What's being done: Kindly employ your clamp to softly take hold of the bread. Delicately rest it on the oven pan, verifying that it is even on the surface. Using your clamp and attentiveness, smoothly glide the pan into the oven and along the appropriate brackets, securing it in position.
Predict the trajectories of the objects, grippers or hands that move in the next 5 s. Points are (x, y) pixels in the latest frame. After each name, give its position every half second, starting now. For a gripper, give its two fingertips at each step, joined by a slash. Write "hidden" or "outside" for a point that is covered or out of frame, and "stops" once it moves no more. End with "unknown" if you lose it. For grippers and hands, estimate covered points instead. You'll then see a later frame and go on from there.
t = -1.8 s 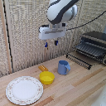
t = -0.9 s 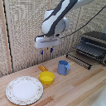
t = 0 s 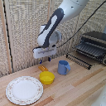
orange bread piece: (43, 69) (43, 69) (43, 69) (43, 69) (43, 67) (42, 63) (44, 51) (49, 42) (57, 34) (67, 34) (77, 33)
gripper: (50, 61)/(42, 63) (49, 64)/(41, 66) (48, 67)/(40, 69) (47, 67)/(40, 69) (44, 69)/(39, 70) (44, 62)/(38, 63) (47, 50)/(41, 51) (52, 41)/(46, 41) (61, 34)/(55, 33) (71, 33)/(65, 32) (81, 33)/(76, 32)

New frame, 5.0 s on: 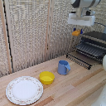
orange bread piece: (77, 33) (81, 36) (86, 39) (87, 42) (87, 43) (88, 46) (89, 49) stops
gripper: (81, 33)/(76, 32) (91, 35)/(85, 34) (94, 40)/(89, 39) (93, 42)/(88, 41) (92, 43)/(87, 42) (95, 44)/(90, 43) (96, 43)/(89, 42) (94, 34)/(87, 31) (95, 25)/(87, 23) (97, 22)/(88, 21) (99, 21)/(89, 21)

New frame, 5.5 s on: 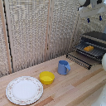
gripper: (101, 19)/(91, 21) (100, 20)/(89, 24) (97, 23)/(87, 27) (95, 25)/(86, 31) (93, 27)/(85, 34) (92, 29)/(85, 36) (84, 30)/(79, 38) (78, 36)/(74, 43) (77, 40)/(75, 48) (80, 43)/(77, 51) (82, 45)/(79, 52)

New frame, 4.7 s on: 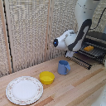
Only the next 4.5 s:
orange bread piece: (89, 49) (89, 49) (89, 49) (89, 49) (89, 48) (90, 47) (90, 47) (90, 47) (93, 46) (95, 46)
dark ridged oven pan: (91, 49) (91, 49) (91, 49) (91, 49) (91, 49) (92, 48) (92, 48) (92, 48) (95, 47) (97, 46)
gripper: (80, 44)/(77, 52) (83, 46)/(80, 53) (85, 48)/(83, 55) (86, 51)/(84, 56) (85, 51)/(84, 54) (86, 49)/(85, 51) (86, 48)/(85, 51) (87, 48)/(86, 50) (91, 48)/(90, 51) (94, 47)/(93, 49)

